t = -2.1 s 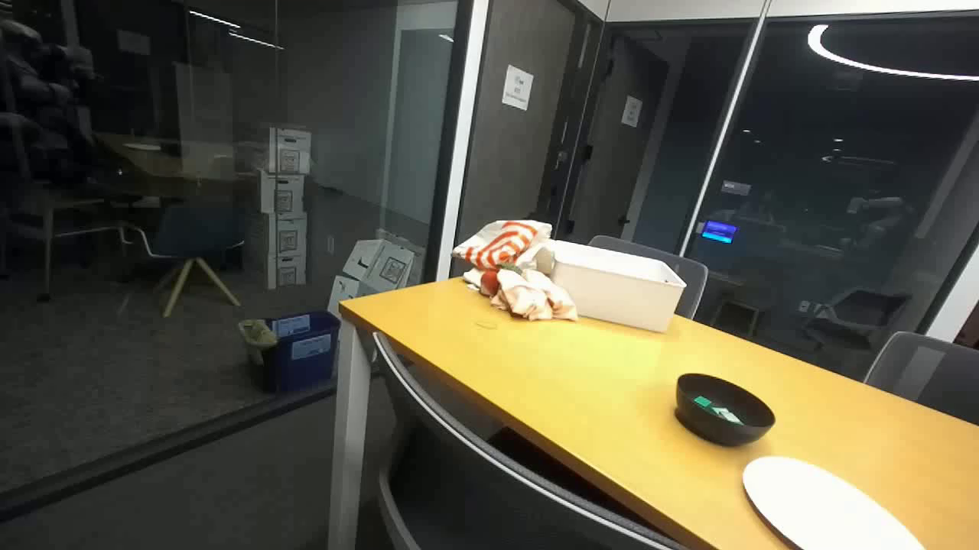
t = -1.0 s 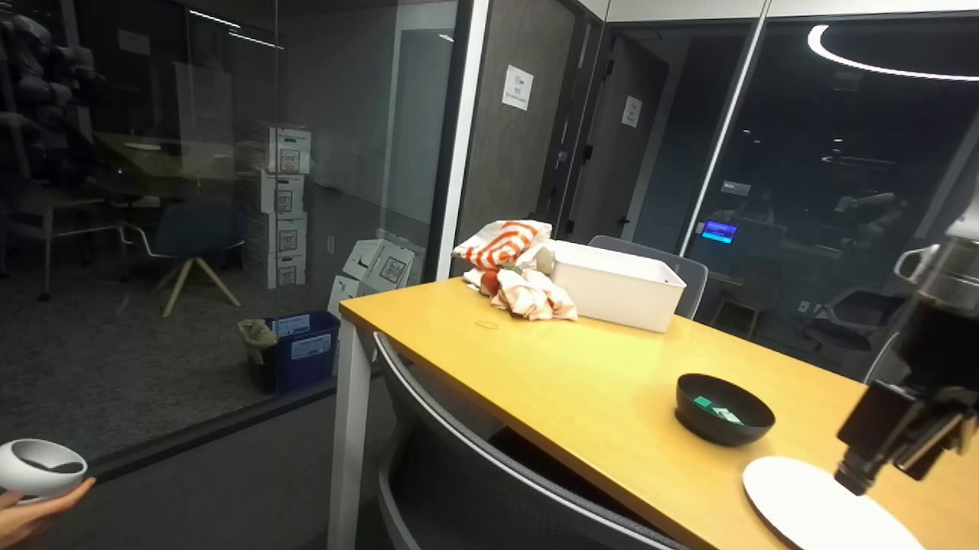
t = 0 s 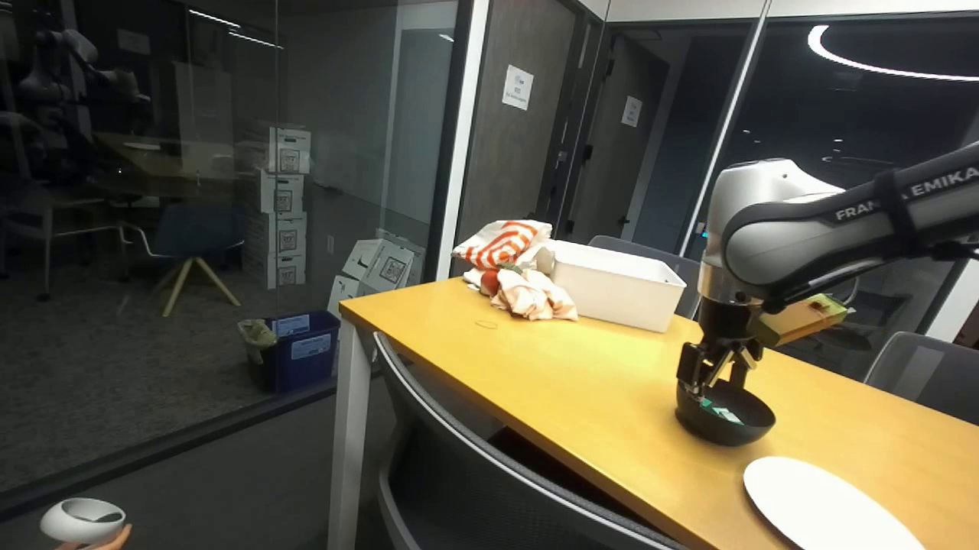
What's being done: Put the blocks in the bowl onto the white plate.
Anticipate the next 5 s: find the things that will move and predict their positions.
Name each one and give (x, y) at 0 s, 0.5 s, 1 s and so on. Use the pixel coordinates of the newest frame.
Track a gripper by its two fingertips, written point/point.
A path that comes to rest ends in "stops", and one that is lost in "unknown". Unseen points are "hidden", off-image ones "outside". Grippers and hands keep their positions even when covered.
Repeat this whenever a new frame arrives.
black bowl: (724, 409) (724, 409) (724, 409) (724, 409) (723, 409) (717, 405) (708, 398) (699, 397) (685, 397) (691, 385) (738, 380)
grey-green cube block: (730, 419) (730, 419) (730, 419) (730, 419) (729, 419) (723, 411) (714, 400) (708, 399) hidden hidden hidden
small green cube block: (719, 414) (719, 414) (719, 414) (719, 414) (718, 414) (709, 406) (694, 394) (688, 391) hidden hidden hidden
gripper: (735, 385)/(697, 402) (711, 376)/(677, 392) (684, 381)/(653, 396) (687, 384)/(656, 399) (688, 393)/(668, 403) (680, 397)/(677, 398) (681, 399)/(678, 400) (667, 384)/(664, 384) (663, 377)/(660, 377) (667, 353)/(664, 352) (728, 340)/(725, 339)

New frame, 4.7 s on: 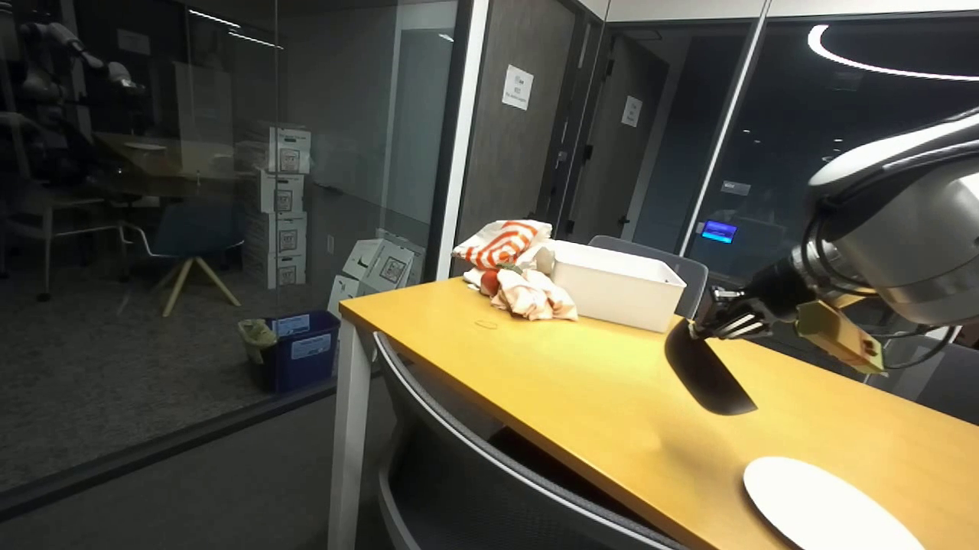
black bowl: (705, 370) (765, 389) (786, 404) (802, 412) (807, 419) (810, 438) (818, 427) (830, 406) (821, 398) (802, 398) (782, 397)
flat yellow block: hidden hidden hidden hidden hidden hidden (821, 515) (830, 523) (836, 529) (839, 532) (842, 535)
gripper: (689, 338)/(687, 337) (754, 349)/(752, 348) (783, 358)/(781, 356) (807, 375)/(807, 373) (825, 373)/(825, 371) (828, 405)/(829, 402) (841, 386)/(842, 383) (860, 370)/(863, 366) (865, 358)/(868, 355) (857, 363)/(860, 359) (801, 368)/(801, 365)

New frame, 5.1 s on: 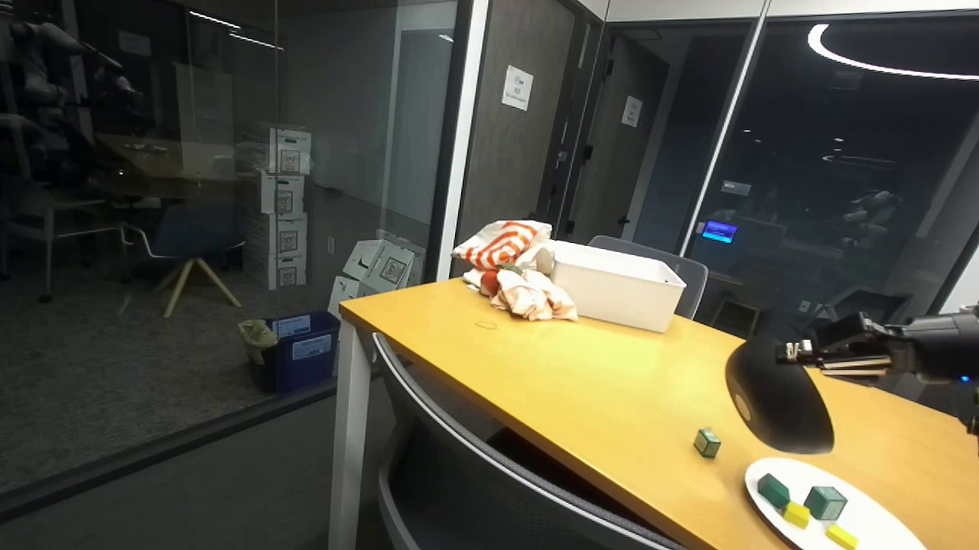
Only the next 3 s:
black bowl: (777, 397) (740, 393) (786, 399) (835, 367) (805, 353) (805, 372) (766, 429)
small green cube block: (707, 443) (707, 443) (707, 443) (707, 443) (707, 443) (703, 443) (650, 440)
gripper: (778, 360)/(777, 358) (718, 365)/(716, 364) (758, 390)/(755, 391) (793, 363)/(790, 365) (767, 357)/(765, 359) (773, 372)/(771, 374) (742, 392)/(735, 402)

